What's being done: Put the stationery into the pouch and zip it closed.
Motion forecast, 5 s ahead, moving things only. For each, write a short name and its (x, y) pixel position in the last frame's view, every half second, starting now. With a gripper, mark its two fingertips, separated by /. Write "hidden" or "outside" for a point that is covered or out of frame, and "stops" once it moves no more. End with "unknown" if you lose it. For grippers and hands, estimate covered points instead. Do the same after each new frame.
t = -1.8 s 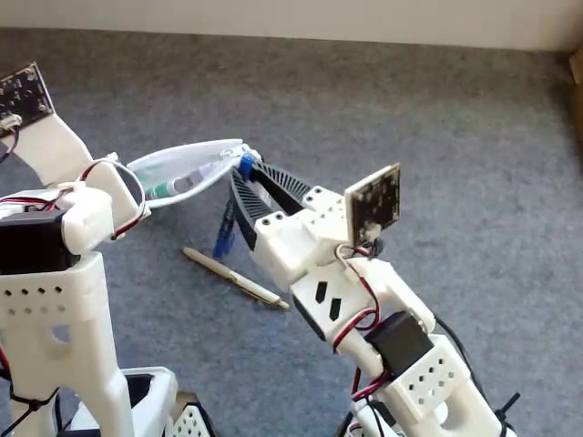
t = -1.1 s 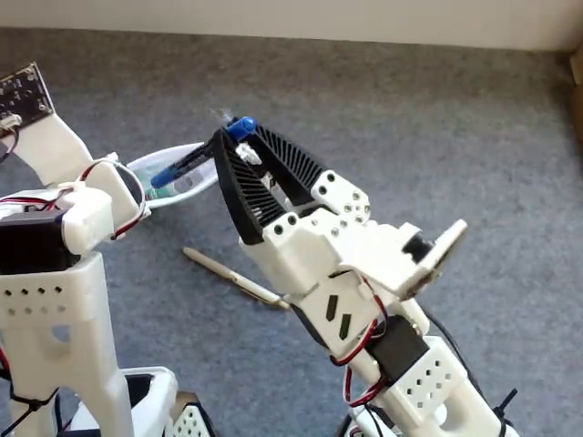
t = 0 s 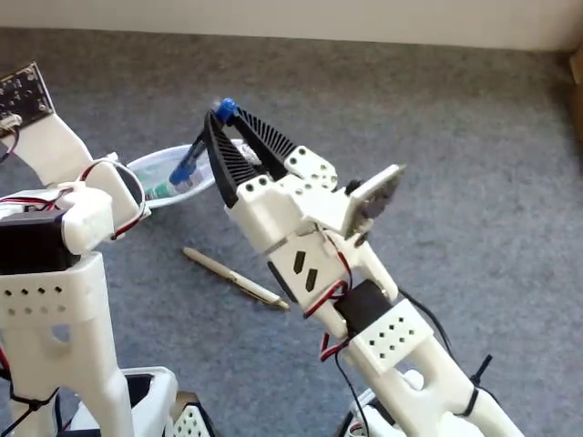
translucent white zip pouch: (182, 176) (182, 178) (176, 175) (169, 173) (158, 170) (150, 167) (148, 166) stops
blue pen: (203, 142) (175, 188) (172, 185) (168, 183) hidden hidden hidden hidden hidden hidden hidden
cream pen with gold trim: (236, 279) (236, 279) (236, 279) (236, 279) (236, 279) (236, 279) (236, 279) (236, 280) (239, 293) hidden (251, 310)
left gripper: (133, 200)/(137, 198) (133, 201)/(137, 198) (127, 202)/(131, 199) (119, 202)/(123, 199) (108, 202)/(111, 199) (100, 201)/(104, 198) (97, 202)/(101, 199) stops
right gripper: (209, 113)/(228, 106) (193, 151)/(215, 134) (202, 178)/(226, 161) (207, 207)/(233, 188) (200, 239)/(224, 218) (194, 267)/(218, 246) (204, 280)/(228, 257) (213, 282)/(235, 263) (230, 295)/(241, 283) (240, 305)/(246, 298) (242, 307)/(248, 300)

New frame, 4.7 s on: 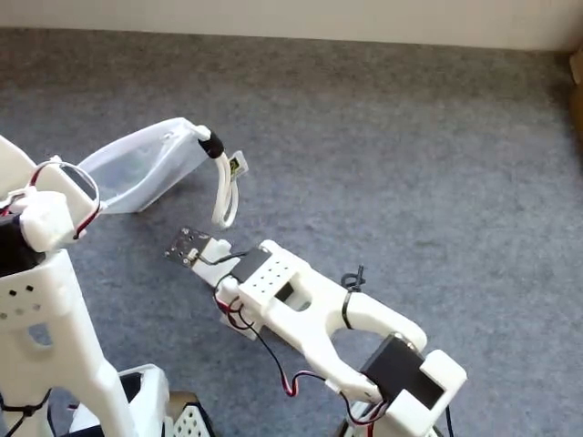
translucent white zip pouch: (144, 166) (144, 166) (144, 166) (144, 166) (147, 167) (162, 171) (170, 173) (171, 174) stops
cream pen with gold trim: hidden (251, 310) (254, 310) hidden (213, 258) (221, 193) (226, 149) (222, 132) (214, 113) (203, 104) (185, 134)
left gripper: (93, 202)/(97, 199) (93, 202)/(97, 199) (93, 202)/(97, 199) (93, 202)/(97, 199) (96, 202)/(100, 199) (113, 202)/(117, 199) (123, 202)/(127, 199) stops
right gripper: (242, 309)/(249, 301) (241, 306)/(248, 299) (241, 306)/(248, 299) (224, 296)/(234, 287) (198, 255)/(214, 245) (212, 183)/(229, 178) (220, 135)/(240, 133) (216, 121)/(237, 118) (206, 101)/(227, 96) (195, 91)/(215, 85) (178, 123)/(198, 117)

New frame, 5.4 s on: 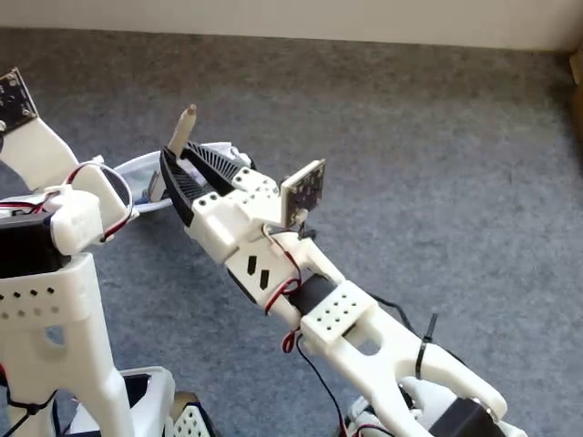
cream pen with gold trim: (170, 158) (171, 178) (171, 198) (169, 196) stops
right gripper: (165, 148)/(185, 142) (171, 171)/(195, 157) (177, 194)/(205, 172) (210, 230)/(239, 209) (230, 218)/(259, 200) (234, 199)/(265, 184) (233, 187)/(271, 173) (235, 177)/(274, 162) (237, 173)/(271, 158) (236, 173)/(261, 164) (237, 179)/(256, 173)

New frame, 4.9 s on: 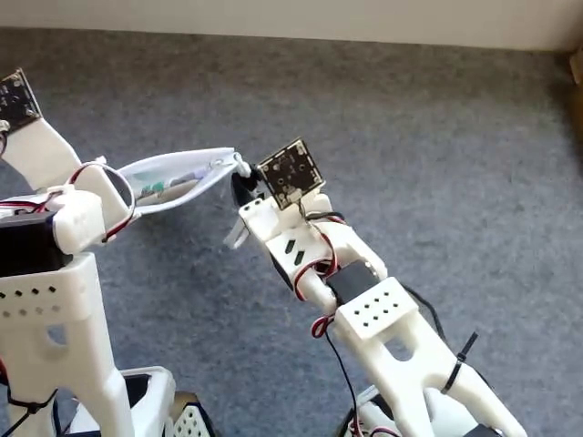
translucent white zip pouch: (175, 179) (178, 188) (187, 188) (229, 200) (272, 212) (291, 201) (295, 193) (297, 189) (298, 189) (300, 187) (300, 183)
blue pen: (174, 186) (178, 192) (192, 189) (234, 191) (276, 193) (282, 186) (282, 182) (282, 179) stops
cream pen with gold trim: (169, 192) (170, 198) (186, 193) (233, 200) (280, 206) (297, 197) (300, 190) (302, 187) stops
green and white glue stick: (161, 187) (162, 190) (178, 179) (223, 182) (269, 184) (277, 181) (277, 179) stops
left gripper: (127, 205)/(130, 202) (127, 205)/(130, 202) (153, 189)/(159, 188) (185, 184)/(217, 192) (217, 179)/(275, 195) (194, 182)/(255, 210) (191, 205)/(248, 248) (205, 220)/(253, 270) (231, 213)/(265, 260) (253, 215)/(277, 251) (257, 216)/(261, 223)
right gripper: (235, 174)/(253, 169) (246, 198)/(265, 189) (231, 259)/(251, 245) (232, 267)/(251, 253) (233, 275)/(252, 261) (251, 261)/(271, 247) (260, 247)/(281, 236) (264, 239)/(285, 230) (265, 239)/(286, 230) (267, 239)/(288, 229) (271, 234)/(292, 225)

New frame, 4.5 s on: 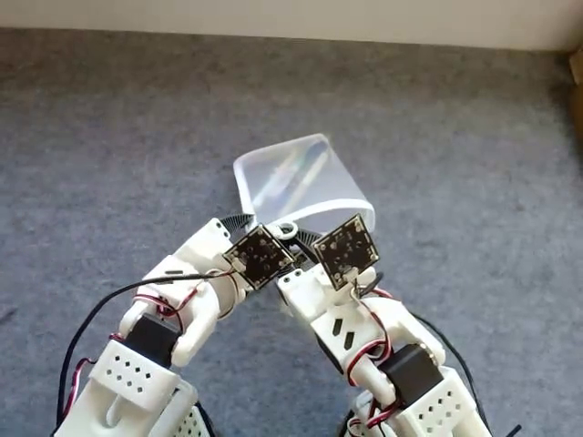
cream pen with gold trim: (302, 185) (302, 182) (299, 177) (294, 178) stops
left gripper: (253, 215)/(277, 251) (257, 216)/(261, 223) (260, 214)/(264, 221) (262, 213)/(265, 220) (255, 214)/(259, 220) (253, 214)/(257, 220) (253, 214)/(256, 220) (253, 214)/(256, 221) (253, 215)/(257, 221) (256, 214)/(259, 221) (260, 213)/(263, 220)
right gripper: (267, 239)/(288, 229) (271, 234)/(292, 225) (288, 218)/(306, 210) (313, 191)/(328, 187) (364, 168)/(373, 166) (350, 182)/(364, 178) (318, 205)/(343, 197) (313, 213)/(339, 204) (325, 210)/(346, 204) (342, 204)/(359, 198) (382, 190)/(400, 185)

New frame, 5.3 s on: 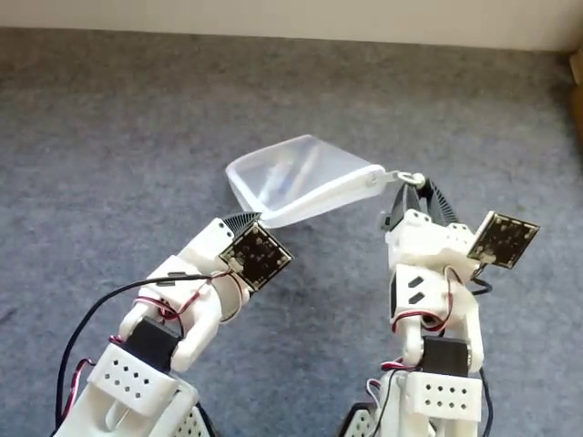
translucent white zip pouch: (300, 180) (297, 180) (296, 180) (289, 183) (282, 182) (293, 226) (317, 245) (326, 252) stops
blue pen: (281, 178) (279, 178) (279, 178) (271, 179) hidden (296, 214) (308, 229) (313, 235) stops
cream pen with gold trim: (298, 181) (296, 179) (296, 179) (286, 179) hidden hidden (330, 239) stops
green and white glue stick: (276, 178) (274, 177) (274, 177) (263, 178) hidden (295, 187) (321, 203) (325, 208) stops
left gripper: (261, 212)/(264, 219) (253, 215)/(257, 221) (252, 215)/(256, 221) (240, 216)/(243, 221) (231, 216)/(239, 224) (216, 212)/(269, 239) (215, 211)/(270, 236) (216, 210)/(266, 231) (220, 199)/(225, 201) (214, 201)/(219, 203) (180, 212)/(185, 212)
right gripper: (406, 183)/(425, 178) (385, 198)/(427, 202) (335, 218)/(373, 226) (339, 218)/(383, 210) (340, 219)/(382, 211) (337, 217)/(379, 208) (336, 216)/(377, 208) (332, 213)/(372, 206) (331, 212)/(344, 210) (333, 212)/(347, 210) (370, 231)/(382, 233)

